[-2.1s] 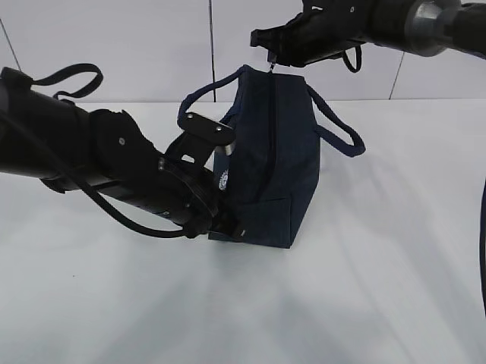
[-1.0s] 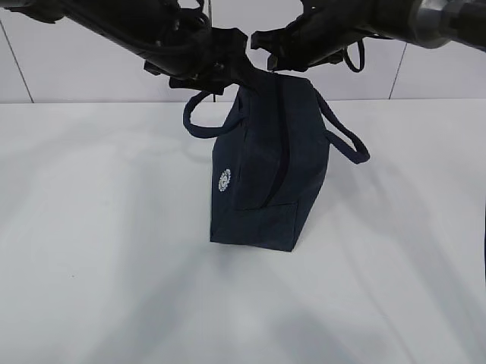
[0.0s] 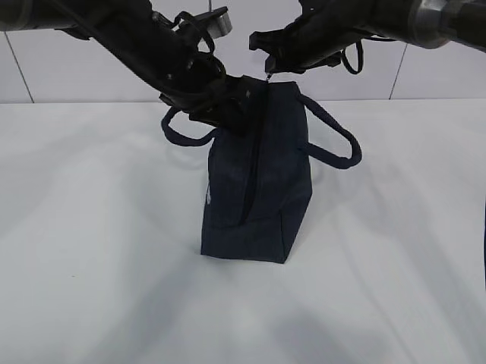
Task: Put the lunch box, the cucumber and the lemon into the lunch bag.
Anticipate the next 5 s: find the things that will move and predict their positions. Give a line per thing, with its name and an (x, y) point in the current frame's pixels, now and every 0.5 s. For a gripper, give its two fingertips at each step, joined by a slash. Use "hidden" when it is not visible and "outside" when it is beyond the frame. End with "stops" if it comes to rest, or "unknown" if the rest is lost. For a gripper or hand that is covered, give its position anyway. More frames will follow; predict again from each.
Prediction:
navy fabric lunch bag: (257, 168) (247, 178) (239, 185) stops
robot's left gripper: (247, 130)/(247, 130) (236, 137)/(236, 137) (228, 142)/(228, 142) (226, 143)/(226, 143) (226, 143)/(226, 143) (225, 143)/(225, 143) (224, 144)/(224, 144) (219, 143)/(224, 144) (192, 128)/(217, 133) (174, 103)/(201, 106) (137, 58)/(166, 62)
robot's right gripper: (265, 69)/(265, 69) (263, 90)/(263, 90) (261, 110)/(262, 110) (260, 119)/(260, 119) (260, 124)/(261, 124) (260, 120)/(260, 120) (264, 122)/(264, 122) (267, 96)/(287, 94) (293, 50)/(324, 45) outside outside

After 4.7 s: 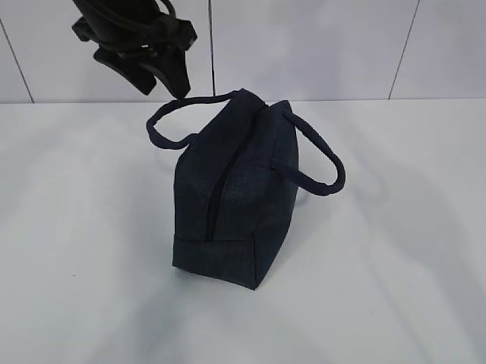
robot's left gripper: (160, 91)/(187, 95) (120, 48)/(149, 52) (62, 51)/(90, 57) outside/(12, 2) outside outside stops

